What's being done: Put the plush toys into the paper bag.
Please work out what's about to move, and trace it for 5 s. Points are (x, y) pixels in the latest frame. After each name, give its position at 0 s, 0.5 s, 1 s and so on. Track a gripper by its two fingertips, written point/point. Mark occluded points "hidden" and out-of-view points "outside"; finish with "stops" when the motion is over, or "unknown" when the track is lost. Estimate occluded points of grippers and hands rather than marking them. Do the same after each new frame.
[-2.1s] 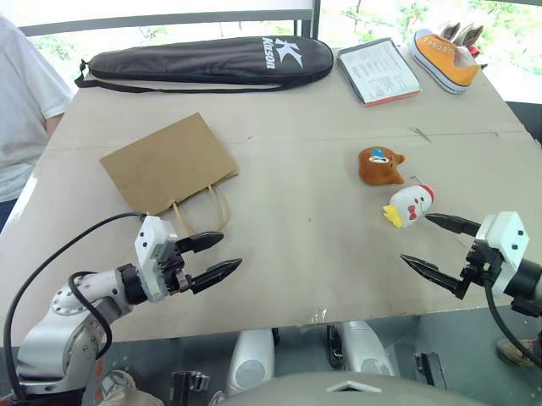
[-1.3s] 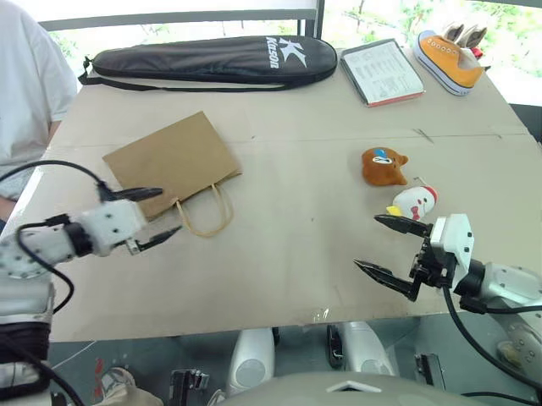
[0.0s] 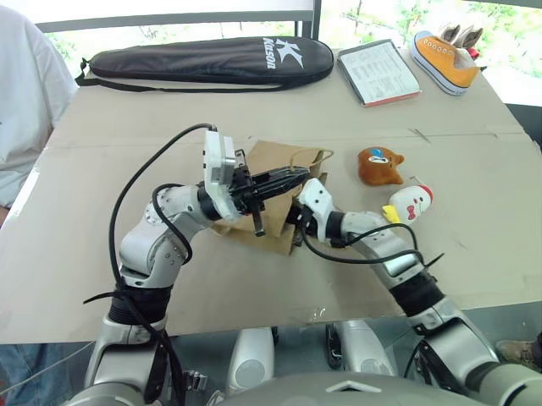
brown paper bag: (268, 195) (254, 182) (257, 171) (255, 162) (262, 168) (276, 183) (269, 192) (260, 202) (259, 201) (257, 197) (252, 205)
white chicken plush toy: (411, 205) (401, 203) (401, 203) (405, 206) (394, 198) (339, 183) (298, 193) (296, 203) (293, 200) (289, 196) hidden
brown bear plush toy: (381, 166) (373, 164) (373, 164) (373, 164) (373, 164) (373, 164) (373, 164) (373, 164) (369, 166) (362, 168) hidden
left gripper: (308, 170)/(310, 174) (259, 107)/(261, 110) (254, 114)/(256, 117) (259, 123)/(262, 127) (274, 128)/(276, 131) (293, 138)/(295, 142) (296, 144)/(298, 148) (287, 151)/(290, 155) (279, 147)/(281, 152) (274, 141)/(276, 145) (286, 141)/(288, 145)
right gripper: (273, 206)/(270, 211) (264, 197)/(259, 208) (297, 182)/(285, 198) (361, 177)/(343, 205) (384, 186)/(378, 202) (332, 176)/(326, 189) (284, 186)/(281, 201) (305, 177)/(295, 200) (335, 167)/(324, 188) (353, 157)/(347, 167) (296, 162)/(293, 171)

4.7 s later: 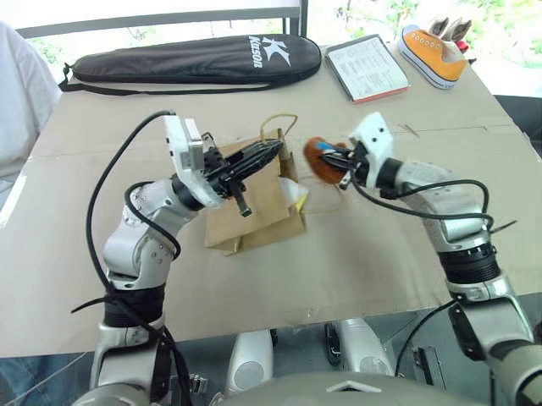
brown paper bag: (255, 195) (249, 213) (253, 221) (258, 218) (259, 217) (257, 216) (273, 177) (277, 160) (271, 163) (269, 160) (268, 157)
white chicken plush toy: (286, 195) hidden hidden hidden hidden hidden (295, 164) (287, 168) hidden hidden hidden
brown bear plush toy: (327, 160) hidden (278, 195) (281, 194) (283, 194) (278, 188) (283, 154) (283, 146) (276, 149) (271, 146) (267, 143)
left gripper: (281, 140)/(283, 144) (289, 142)/(291, 146) (283, 141)/(285, 145) (269, 144)/(271, 148) (261, 150)/(263, 154) (251, 142)/(253, 146) (243, 107)/(246, 111) (248, 107)/(252, 111) (249, 128)/(259, 137) (245, 146)/(265, 163) (240, 164)/(270, 189)
right gripper: (323, 147)/(319, 156) (278, 171)/(275, 181) (277, 178)/(274, 200) (319, 175)/(307, 198) (324, 187)/(315, 197) (311, 173)/(309, 177) (315, 118)/(311, 122) (321, 120)/(315, 128) (311, 145)/(305, 154) (290, 164)/(287, 171) (268, 182)/(268, 189)

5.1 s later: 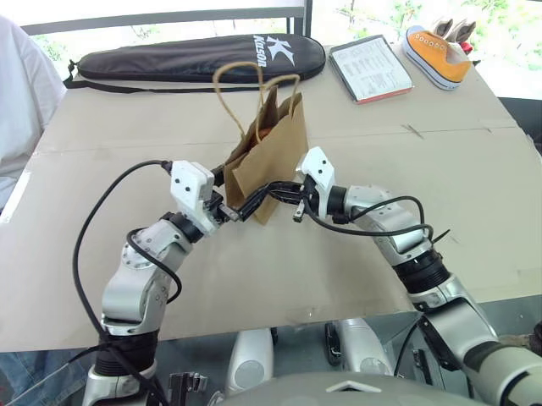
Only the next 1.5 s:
brown paper bag: (267, 156) (288, 163) (308, 170) (312, 177)
left gripper: (238, 162)/(270, 187) (255, 164)/(275, 180) (271, 166)/(279, 173) (274, 171)/(277, 173)
right gripper: (268, 184)/(267, 189) (320, 192)/(311, 214) (373, 200)/(354, 238) (395, 203)/(373, 245)

